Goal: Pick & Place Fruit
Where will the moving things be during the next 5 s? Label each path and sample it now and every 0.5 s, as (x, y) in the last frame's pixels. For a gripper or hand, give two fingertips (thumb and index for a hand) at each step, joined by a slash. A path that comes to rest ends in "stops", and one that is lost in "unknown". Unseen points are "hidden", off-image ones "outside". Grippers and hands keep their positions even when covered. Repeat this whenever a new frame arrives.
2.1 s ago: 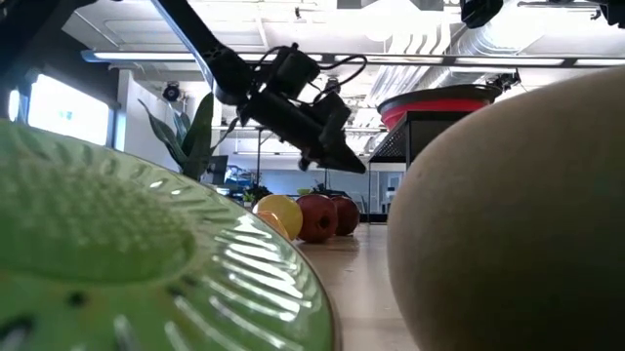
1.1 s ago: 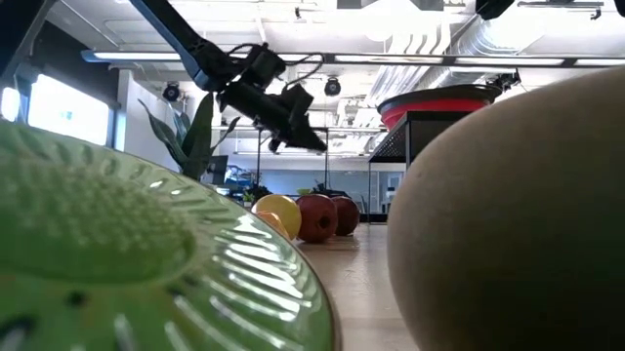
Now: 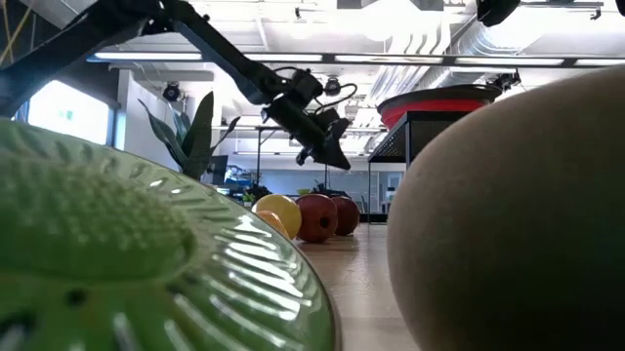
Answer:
black phone: hidden (302, 11) (314, 17) (295, 28) (278, 34) (270, 21) (268, 24) (283, 63) (291, 45) (298, 26) (314, 19)
hand on the right: outside (229, 0)/(354, 33) (218, 3)/(357, 66) (179, 16)/(316, 102) (153, 20)/(298, 113) (182, 10)/(298, 66) (190, 21)/(282, 61) (142, 73)/(249, 170) (167, 49)/(262, 139) (192, 24)/(275, 108) (222, 22)/(291, 98)
robot's left gripper: (349, 167)/(349, 167) (350, 178)/(350, 178) (350, 188)/(350, 188) (346, 191)/(346, 191) (344, 194)/(344, 194) (343, 193)/(343, 193) (346, 192)/(346, 192) (340, 204)/(340, 204) (335, 206)/(335, 206) (346, 190)/(347, 190) (342, 190)/(349, 191)

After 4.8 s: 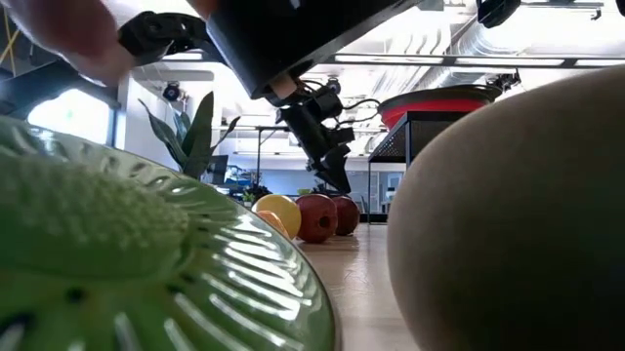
green kiwi-pattern plate: (83, 249) (83, 249) (83, 249) (95, 244) (118, 236) (136, 233) (121, 251) (106, 269) hidden hidden hidden
large pale round fruit: (557, 239) (557, 239) (557, 239) hidden hidden hidden hidden hidden hidden hidden (601, 242)
black phone: (303, 15) (332, 24) (381, 127) (375, 151) (375, 166) (378, 166) (370, 166) (363, 166) (352, 153) (339, 136) (302, 80)
hand on the left: (73, 54)/(117, 74) (29, 37)/(112, 20) (39, 122)/(106, 129) (24, 114)/(82, 124) (22, 99)/(76, 112) (29, 98)/(81, 107) (17, 135)/(64, 132) (5, 173)/(46, 157) (7, 171)/(48, 151) (12, 158)/(55, 137) (15, 151)/(59, 129)
hand on the right: (207, 10)/(283, 90) (244, 41)/(303, 111) outside outside outside outside outside outside outside outside outside
robot's left gripper: (343, 191)/(348, 191) (344, 192)/(350, 194) (343, 205)/(350, 208) (343, 207)/(351, 210) (343, 208)/(350, 210) (343, 208)/(351, 210) (343, 208)/(351, 210) (343, 211)/(351, 212) (343, 212)/(350, 212) (341, 213)/(348, 214) (337, 209)/(344, 209)

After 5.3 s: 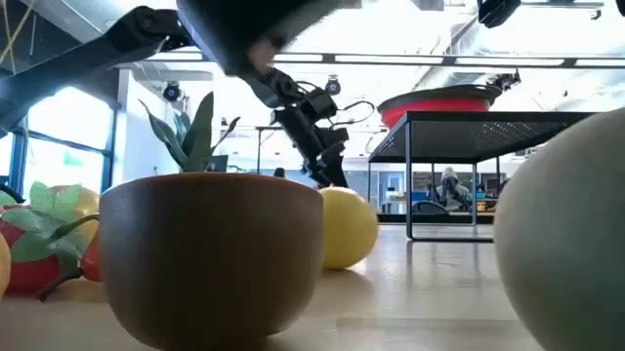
small reddish fruit: hidden (334, 143) (350, 78) (382, 45) hidden hidden hidden hidden hidden hidden hidden
yellow lemon: (336, 228) (301, 225) hidden (301, 223) (303, 223) (306, 223) (310, 222) (324, 222) (342, 221) stops
robot's left gripper: (338, 190)/(346, 188) (334, 142)/(340, 139) (348, 74)/(351, 61) (386, 33)/(390, 18) (404, 75)/(410, 60) (405, 94)/(413, 79) (401, 99)/(412, 80) (395, 81)/(397, 75) (394, 79)/(395, 78) (384, 63)/(384, 63) (296, 41)/(296, 41)

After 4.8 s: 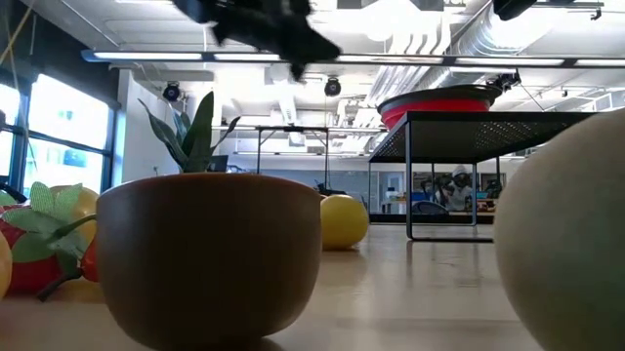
robot's left gripper: (337, 52)/(337, 52) (240, 47)/(240, 47) (179, 69)/(179, 69) (138, 110)/(138, 110) (135, 137)/(142, 134) (138, 143)/(154, 139) (143, 155)/(160, 151) (148, 176)/(165, 174) (147, 202)/(163, 204) (157, 209)/(172, 211) (141, 222)/(155, 222)

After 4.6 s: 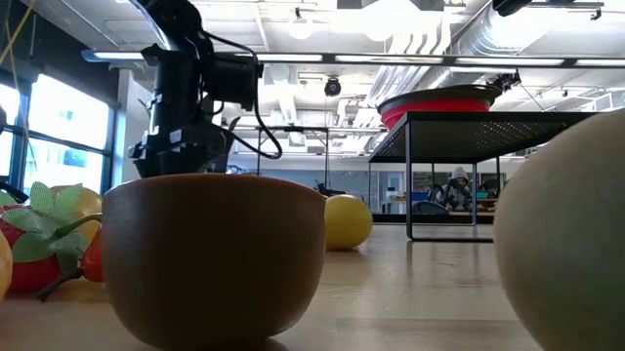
black-handled knife: hidden hidden hidden hidden hidden hidden (275, 88) (300, 22) (331, 21) (350, 44) (367, 68)
robot's left gripper: (157, 210)/(172, 211) (139, 228)/(153, 229) (141, 230)/(155, 232) (146, 231)/(152, 231) (147, 231)/(152, 231) (170, 203)/(174, 202) (232, 121)/(235, 115) (279, 30)/(281, 22) (302, 44)/(304, 38) (296, 88)/(297, 80) (304, 83)/(305, 77)

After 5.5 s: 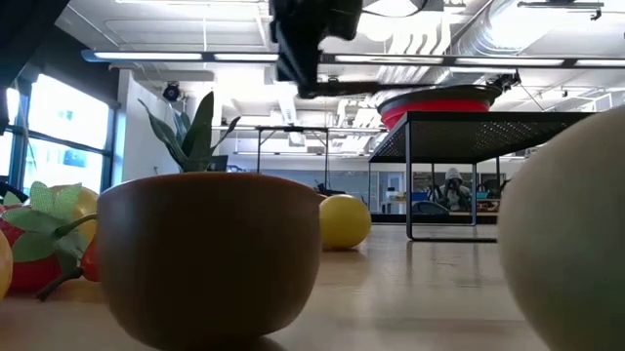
black-handled knife: (367, 88) (385, 81) (395, 85) (393, 93) (393, 93) (395, 92) (412, 72) (433, 48) (449, 28) hidden hidden
robot's left gripper: (315, 97)/(316, 91) (329, 91)/(331, 84) (340, 100)/(342, 95) (335, 101)/(337, 95) (336, 103)/(338, 99) (342, 102)/(345, 97) (359, 94)/(362, 89) (371, 80)/(373, 76) (417, 41)/(420, 36) outside outside

